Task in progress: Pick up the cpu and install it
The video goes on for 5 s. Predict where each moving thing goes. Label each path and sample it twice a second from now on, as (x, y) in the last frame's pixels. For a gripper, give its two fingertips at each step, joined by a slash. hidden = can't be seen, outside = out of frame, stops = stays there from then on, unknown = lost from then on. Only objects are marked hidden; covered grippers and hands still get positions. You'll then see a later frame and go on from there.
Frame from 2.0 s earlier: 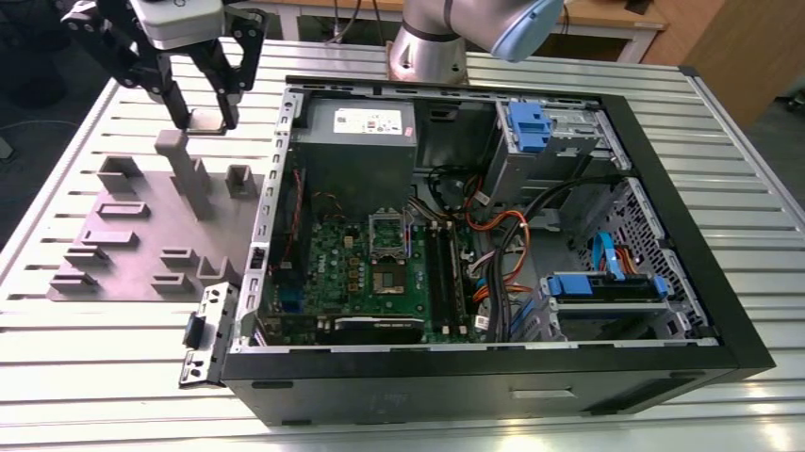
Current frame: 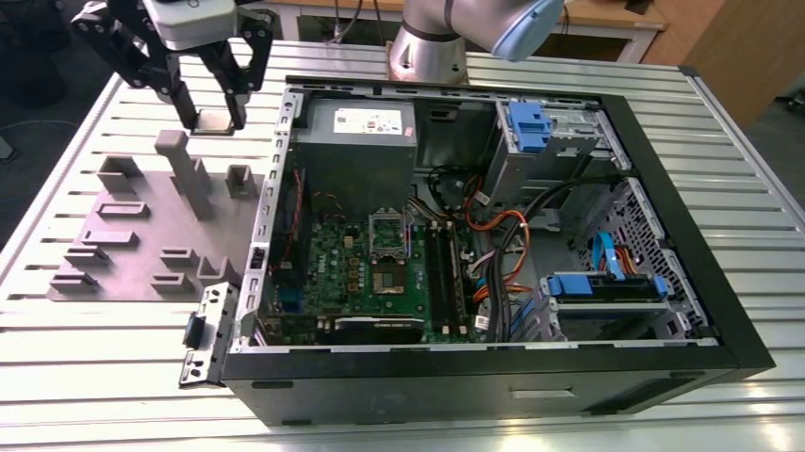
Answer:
square silver CPU: (213, 123) (215, 123) (217, 123) (219, 123) (221, 123) (222, 124) (222, 125) (228, 127) (231, 127) (236, 127) (241, 127)
gripper: (241, 130)/(198, 130) (243, 130)/(201, 130) (244, 130)/(202, 130) (247, 130)/(205, 130) (250, 131)/(208, 131) (250, 133)/(207, 133) (251, 134)/(208, 134) (255, 134)/(213, 134) (260, 134)/(218, 134) (264, 134)/(222, 134) (269, 134)/(227, 134)

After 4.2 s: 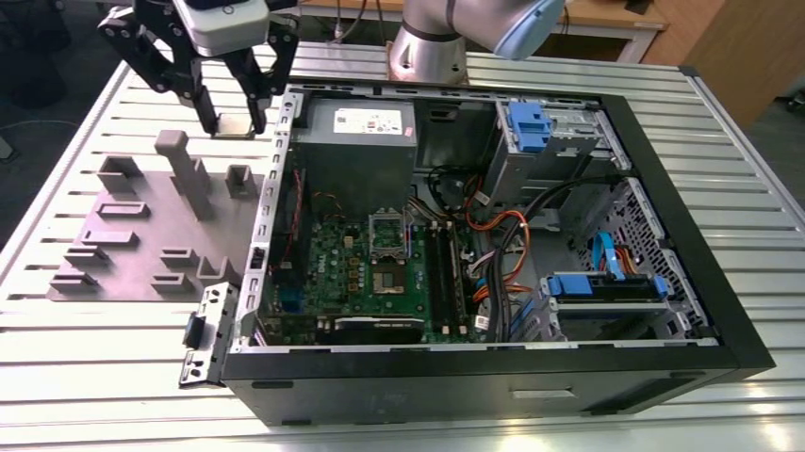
square silver CPU: (233, 127) (238, 127) (244, 127) (249, 127) (253, 127) (256, 127) (258, 127) (261, 127) (265, 127) (269, 127) (272, 127)
gripper: (262, 134)/(220, 134) (266, 134)/(224, 134) (271, 134)/(229, 134) (277, 134)/(235, 134) (281, 134)/(239, 134) (282, 134)/(240, 134) (284, 134)/(242, 134) (287, 135)/(245, 134) (291, 135)/(249, 135) (295, 135)/(254, 135) (298, 135)/(256, 135)

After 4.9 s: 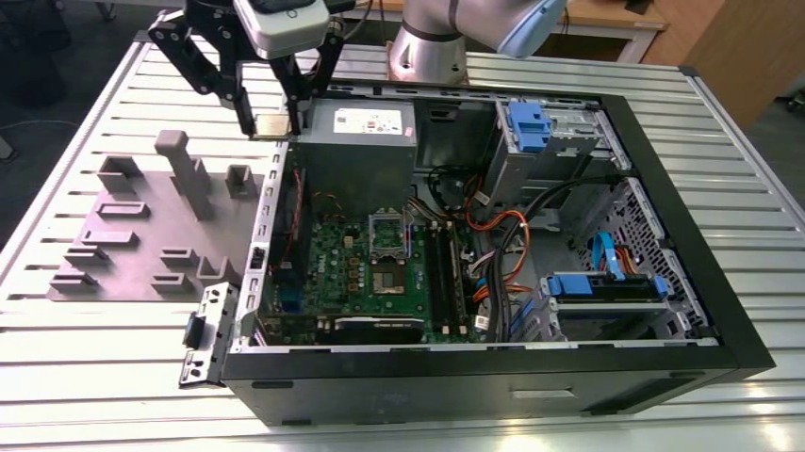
square silver CPU: (272, 127) (272, 127) (273, 127) (277, 127) (281, 127) (284, 128) (285, 128) (287, 128) (291, 128) stops
gripper: (297, 135)/(256, 135) (298, 135)/(256, 135) (298, 135)/(256, 135) (303, 135)/(261, 135) (307, 135)/(265, 135) (310, 135)/(268, 135) (311, 135)/(269, 135) (311, 135)/(270, 135) (316, 135)/(275, 135) stops

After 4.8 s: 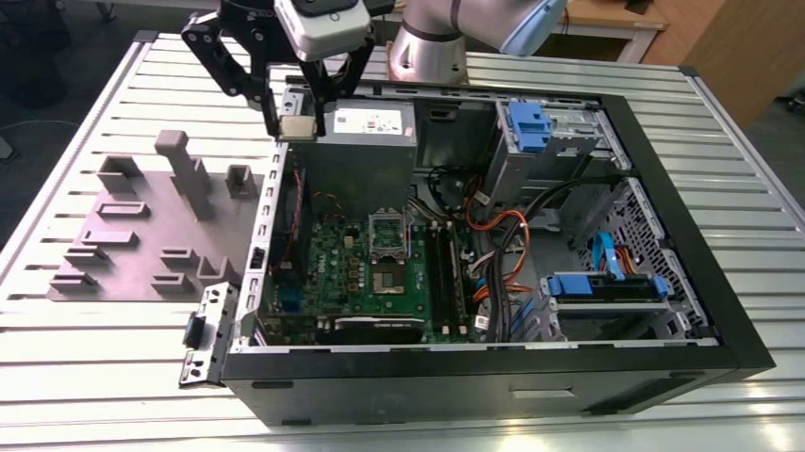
square silver CPU: (297, 128) (297, 132) (298, 134) (299, 134) (304, 134) (308, 134) (313, 134) (317, 134) stops
gripper: (322, 136)/(281, 136) (322, 140)/(280, 140) (322, 141)/(280, 141) (324, 141)/(282, 141) (331, 141)/(290, 141) (337, 141)/(296, 141) (341, 142)/(299, 142) (343, 142)/(301, 142) stops

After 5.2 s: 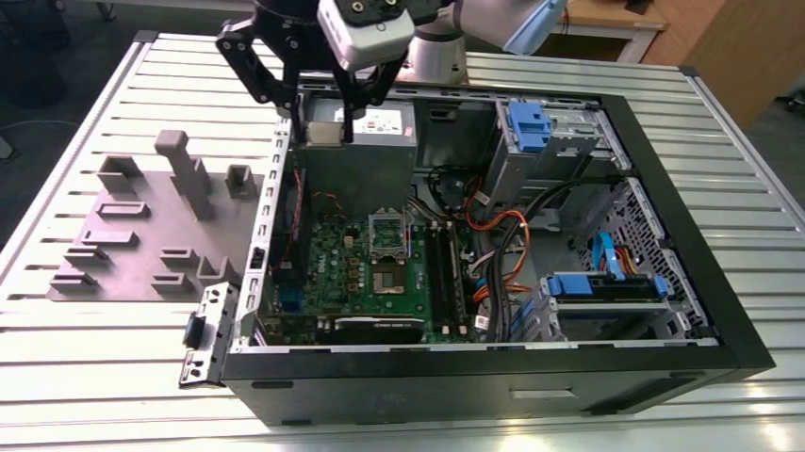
square silver CPU: (323, 134) (330, 134) (333, 134) (336, 134) (338, 134) (341, 134) (343, 134) (345, 134) (347, 135) (350, 135) (354, 136)
gripper: (349, 142)/(307, 142) (353, 142)/(312, 142) (358, 142)/(317, 142) (360, 142)/(319, 142) (361, 142)/(320, 142) (365, 142)/(324, 142) (366, 142)/(325, 142) (368, 142)/(327, 142) (370, 142)/(329, 142) (373, 142)/(332, 142) (377, 142)/(337, 142)

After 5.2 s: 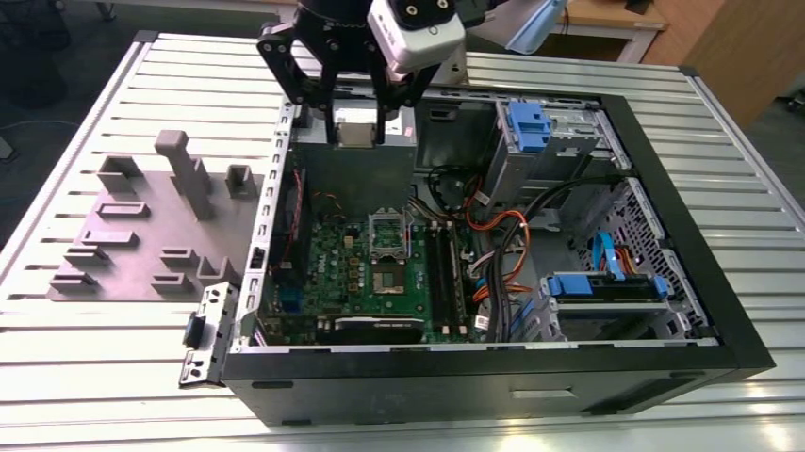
square silver CPU: (356, 136) (357, 136) (357, 137) (357, 139) (366, 141) (375, 143) (383, 144) (386, 144) stops
gripper: (379, 142)/(338, 142) (380, 142)/(339, 142) (380, 142)/(340, 142) (381, 146)/(339, 146) (385, 150)/(343, 150) (399, 150)/(358, 150) (406, 150)/(365, 151) (410, 151)/(369, 151) stops

